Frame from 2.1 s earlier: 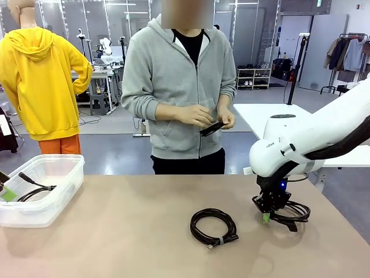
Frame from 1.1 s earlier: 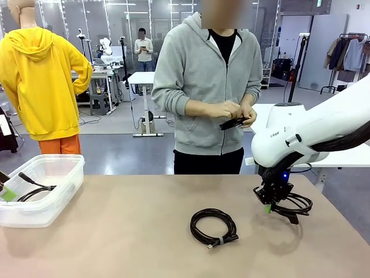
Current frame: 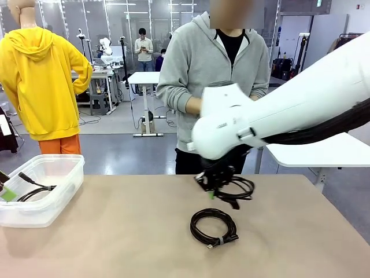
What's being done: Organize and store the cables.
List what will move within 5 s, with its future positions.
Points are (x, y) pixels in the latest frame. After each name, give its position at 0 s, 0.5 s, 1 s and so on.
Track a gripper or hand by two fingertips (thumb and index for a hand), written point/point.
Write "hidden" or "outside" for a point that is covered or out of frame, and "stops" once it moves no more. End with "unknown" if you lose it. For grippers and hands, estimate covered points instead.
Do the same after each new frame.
coiled black power cord: (234, 190) (194, 199) (162, 212) (157, 217) stops
robot's left gripper: (12, 199)/(7, 182) (12, 199)/(7, 182) (12, 199)/(7, 182) (12, 199)/(7, 182) (12, 199)/(7, 182) (12, 199)/(7, 182) (12, 199)/(7, 182) (12, 199)/(7, 182) (18, 199)/(14, 182) (94, 201)/(84, 186) (137, 194)/(122, 183)
robot's right gripper: (220, 196)/(216, 197) (178, 205)/(173, 206) (144, 219)/(139, 221) (150, 211)/(127, 218) (168, 191)/(142, 198) (234, 174)/(210, 180) (306, 163)/(289, 171) (321, 162)/(315, 174) stops

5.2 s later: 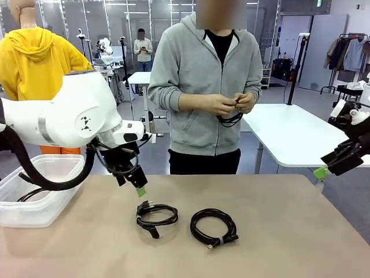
coiled black power cord: (157, 217) (157, 217) (157, 217) (157, 217) (157, 217) (157, 217) (157, 218) (157, 215) (146, 189) (143, 184) (126, 183)
coiled black USB cable: (230, 114) (225, 118) (217, 128) (222, 133) (236, 143) (246, 162) (272, 192) (295, 223) (295, 230) stops
hand on the left: (232, 102)/(236, 103) (223, 111)/(226, 115) (211, 125)/(214, 130) (212, 134)/(211, 141) (227, 142)/(225, 150) (229, 154)/(227, 164) (200, 159)/(197, 166) (187, 163)/(184, 169) (189, 169)/(186, 174) (180, 173)/(177, 178) (165, 175)/(162, 181)
hand on the right: (236, 97)/(237, 104) (231, 108)/(232, 114) (224, 122)/(223, 129) (229, 130)/(230, 137) (242, 142)/(246, 149) (250, 161)/(254, 167) (278, 189)/(285, 196) (300, 215)/(314, 221) (287, 202)/(299, 210) (258, 177)/(265, 183) (234, 159)/(237, 164)
robot's left gripper: (142, 192)/(124, 183) (146, 188)/(120, 189) (149, 189)/(123, 192) (149, 198)/(122, 204) (152, 211)/(126, 220) (149, 223)/(134, 228) (146, 224)/(136, 228) (144, 225)/(139, 226) (131, 195)/(126, 196) (127, 187)/(122, 188) (117, 190)/(112, 190)

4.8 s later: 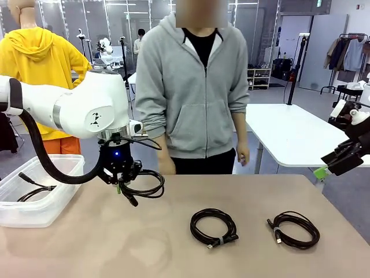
coiled black power cord: (142, 185) (95, 173) (50, 161) (36, 171) (37, 183) (34, 190) (31, 193) stops
hand on the left: (174, 175)/(171, 181) (161, 174)/(158, 181) (162, 173)/(158, 180) (169, 171)/(166, 176) (179, 168)/(176, 173) (177, 168)/(174, 174) (170, 170)/(167, 175) (153, 171)/(150, 176) (150, 171)/(147, 176) (152, 171)/(149, 176) (157, 171)/(154, 176)
hand on the right: (239, 160)/(242, 166) (231, 162)/(234, 167) (231, 169)/(235, 174) (233, 173)/(238, 178) (238, 173)/(244, 179) (238, 173)/(242, 178) (229, 172)/(233, 177) (215, 172)/(219, 177) (210, 172)/(214, 177) (212, 172)/(217, 177) (217, 172)/(221, 176)
robot's left gripper: (125, 189)/(120, 190) (84, 175)/(79, 175) (29, 159)/(24, 159) (22, 174)/(18, 174) (30, 182)/(17, 182) (34, 180)/(16, 180) (37, 177)/(14, 176) (37, 179)/(14, 178) (37, 178)/(14, 178) (37, 178)/(14, 178) (35, 174)/(13, 172)

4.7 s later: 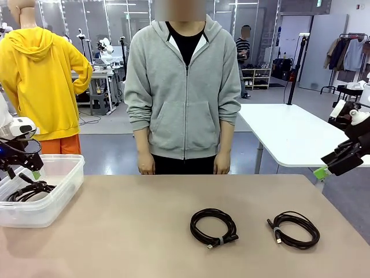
robot's left gripper: (37, 178)/(14, 178) (29, 169)/(8, 166) (21, 179)/(6, 170) (13, 189)/(10, 172) (15, 186)/(11, 169) stops
robot's right gripper: (323, 163)/(316, 175) (323, 163)/(316, 175) (323, 163)/(316, 175) (323, 163)/(316, 175) (322, 163)/(316, 176) (265, 183)/(265, 202) (227, 208)/(231, 234) (217, 224)/(221, 250) (220, 226)/(224, 251) (222, 229)/(228, 253) (221, 242)/(223, 247)

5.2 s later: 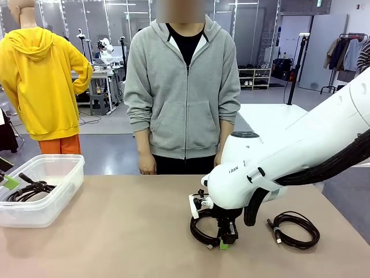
coiled black USB cable: (213, 228) (217, 222) (215, 212) (215, 215) (197, 209) (156, 211) (137, 220) (138, 228) stops
robot's left gripper: (16, 186)/(11, 169) (16, 186)/(11, 169) (15, 186)/(11, 169) (15, 186)/(11, 169) (16, 186)/(11, 169) (16, 186)/(12, 169) (16, 186)/(12, 169) (12, 185)/(8, 168) (29, 202)/(32, 181) (93, 210)/(92, 189) (131, 216)/(130, 196)
robot's right gripper: (221, 240)/(223, 250) (218, 240)/(219, 243) (215, 226)/(215, 229) (216, 232)/(217, 235) (198, 222)/(198, 225) (146, 227)/(145, 230) (132, 227)/(131, 238) (135, 217)/(132, 236) (164, 192)/(157, 210) (240, 184)/(236, 205) (291, 181)/(292, 201)

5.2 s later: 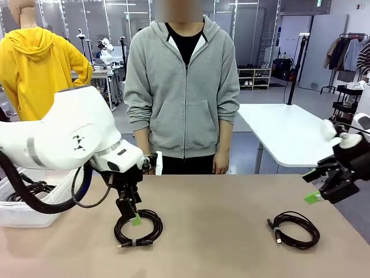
coiled black USB cable: (138, 228) (138, 228) (138, 228) (138, 228) (138, 226) (136, 213) (128, 198) (94, 174) (56, 162) (31, 170) (33, 176)
robot's left gripper: (138, 221)/(139, 201) (137, 228)/(138, 209) (137, 245)/(138, 225) (133, 247)/(134, 228) (136, 246)/(136, 237) (136, 243)/(137, 239) (130, 209)/(130, 206) (102, 184)/(103, 181) (36, 175)/(38, 172) (14, 183)/(16, 180) (23, 193)/(29, 186)
robot's right gripper: (306, 181)/(307, 200) (316, 178)/(316, 197) stops

